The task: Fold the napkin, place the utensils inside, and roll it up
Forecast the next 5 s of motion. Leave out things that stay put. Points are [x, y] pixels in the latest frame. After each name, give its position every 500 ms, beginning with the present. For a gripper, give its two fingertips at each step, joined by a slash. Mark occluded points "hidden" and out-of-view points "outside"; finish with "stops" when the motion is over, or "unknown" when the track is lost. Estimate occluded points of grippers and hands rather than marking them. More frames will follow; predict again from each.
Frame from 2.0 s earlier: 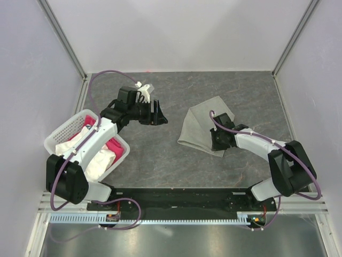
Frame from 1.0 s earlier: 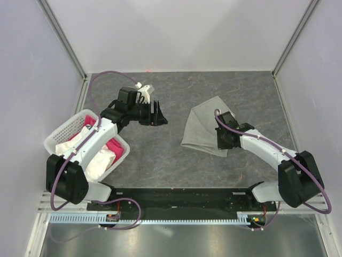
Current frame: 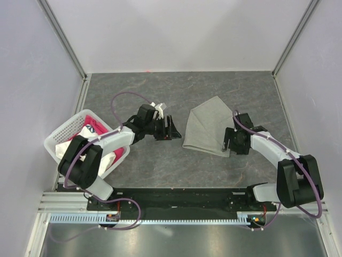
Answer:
grey cloth napkin: [209, 128] [209, 128] [207, 127] [205, 126] [205, 126] [205, 126] [206, 126] [206, 125] [206, 125] [205, 125] [202, 129]
robot's left gripper: [172, 138]/[181, 136] [172, 139]/[181, 137] [170, 142]/[180, 140] [174, 140]/[182, 137] [177, 138]/[182, 136] [180, 137]/[180, 137] [181, 137]/[181, 137] [181, 138]/[181, 138] [180, 137]/[180, 137] [180, 137]/[180, 137] [169, 133]/[176, 129]
robot's right gripper: [223, 150]/[236, 153] [225, 152]/[227, 152] [220, 152]/[220, 152] [217, 151]/[217, 151] [216, 151]/[216, 151] [214, 150]/[216, 151] [201, 142]/[214, 139] [183, 153]/[194, 144] [187, 149]/[197, 141] [191, 144]/[193, 142] [187, 143]/[187, 143]

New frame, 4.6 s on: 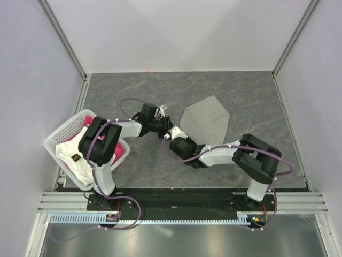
grey cloth napkin: [205, 125] [202, 129] [199, 134] [198, 135] [198, 135] [198, 135] [198, 135] [199, 135] [199, 134] [199, 132] [199, 131]
robot's left gripper: [179, 138]/[181, 136] [168, 132]/[174, 128] [162, 138]/[170, 135] [163, 139]/[170, 140] [173, 141]/[180, 146] [175, 140]/[182, 147] [174, 141]/[182, 149] [176, 142]/[181, 146] [180, 143]/[182, 145] stops
robot's right gripper: [191, 144]/[192, 142] [186, 144]/[186, 144] [183, 149]/[183, 149] [183, 152]/[183, 152] [183, 153]/[183, 153] [183, 153]/[183, 153] [183, 153]/[183, 153] [183, 152]/[183, 152] [186, 143]/[188, 143] [190, 143]/[197, 138] [182, 146]/[190, 138]

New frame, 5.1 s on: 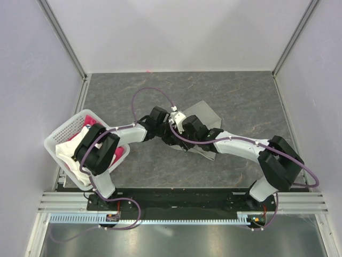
grey cloth napkin: [199, 131] [198, 131] [198, 131] [197, 130] [196, 130] [196, 131] [196, 132] [194, 133] [194, 134] [194, 138] [194, 140]
robot's left gripper: [180, 143]/[180, 144] [179, 144]/[180, 144] [179, 144]/[180, 144] [177, 144]/[178, 144] [178, 144]/[178, 145] [178, 145]/[178, 145] [175, 143]/[180, 146] [167, 142]/[175, 145] [163, 130]/[172, 131] [161, 138]/[169, 140] [164, 148]/[171, 151]
robot's right gripper: [180, 145]/[188, 136] [178, 145]/[185, 137] [186, 152]/[193, 144] [186, 151]/[192, 144] [185, 149]/[191, 141] [181, 149]/[185, 144] [182, 147]/[182, 147] [180, 147]/[180, 147] [183, 151]/[183, 151] [183, 154]/[183, 154] [181, 157]/[181, 157]

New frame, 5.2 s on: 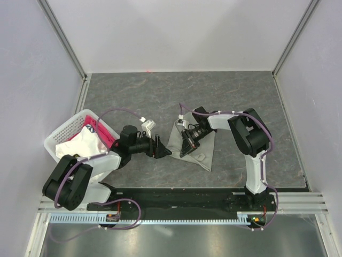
robot's left gripper: [164, 149]/[171, 152] [163, 153]/[170, 156] [166, 149]/[172, 151] [170, 149]/[172, 150] [174, 148]/[174, 148] [172, 150]/[172, 150] [171, 151]/[171, 151] [170, 151]/[171, 151] [162, 147]/[169, 146] [159, 150]/[168, 148] [162, 150]/[167, 149]
robot's right gripper: [181, 156]/[181, 156] [182, 156]/[182, 156] [182, 156]/[182, 156] [182, 155]/[182, 155] [183, 149]/[187, 147] [179, 153]/[186, 144] [178, 158]/[184, 148] [180, 154]/[181, 151] [178, 155]/[179, 154] [177, 158]/[178, 157] [177, 160]/[177, 160]

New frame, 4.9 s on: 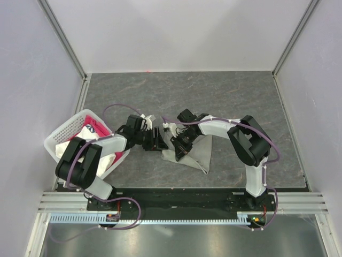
robot's right gripper: [177, 160]/[177, 160] [177, 160]/[177, 160] [174, 161]/[178, 157] [181, 155]/[189, 148] [193, 177]/[203, 171] [195, 168]/[206, 163] [193, 163]/[203, 157] [177, 165]/[183, 152] [178, 166]/[183, 154] [181, 163]/[186, 152] [182, 163]/[183, 158]

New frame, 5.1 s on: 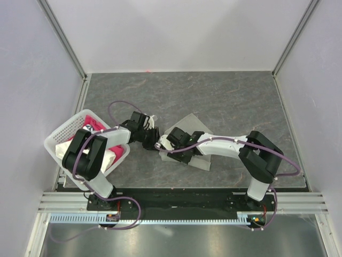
grey cloth napkin: [189, 143] [187, 146] [184, 152] [183, 154] [183, 154] [183, 153] [183, 152] [181, 150] [180, 149] [178, 148] [180, 145]
robot's left gripper: [161, 150]/[165, 149] [155, 141]/[162, 140] [156, 148]/[163, 148] [157, 152]/[163, 153] [158, 155]/[163, 156] [161, 158]/[161, 158] [161, 158]/[161, 158] [160, 158]/[160, 158] [159, 158]/[159, 158] [158, 158]/[158, 158] [156, 154]/[161, 153]
robot's right gripper: [182, 163]/[183, 159] [180, 164]/[181, 162] [175, 169]/[176, 168] [175, 170]/[176, 169] [175, 169]/[176, 169] [175, 169]/[176, 169] [175, 166]/[179, 163] [177, 159]/[183, 149] [172, 171]/[176, 157] [174, 168]/[177, 156] [173, 162]/[174, 160]

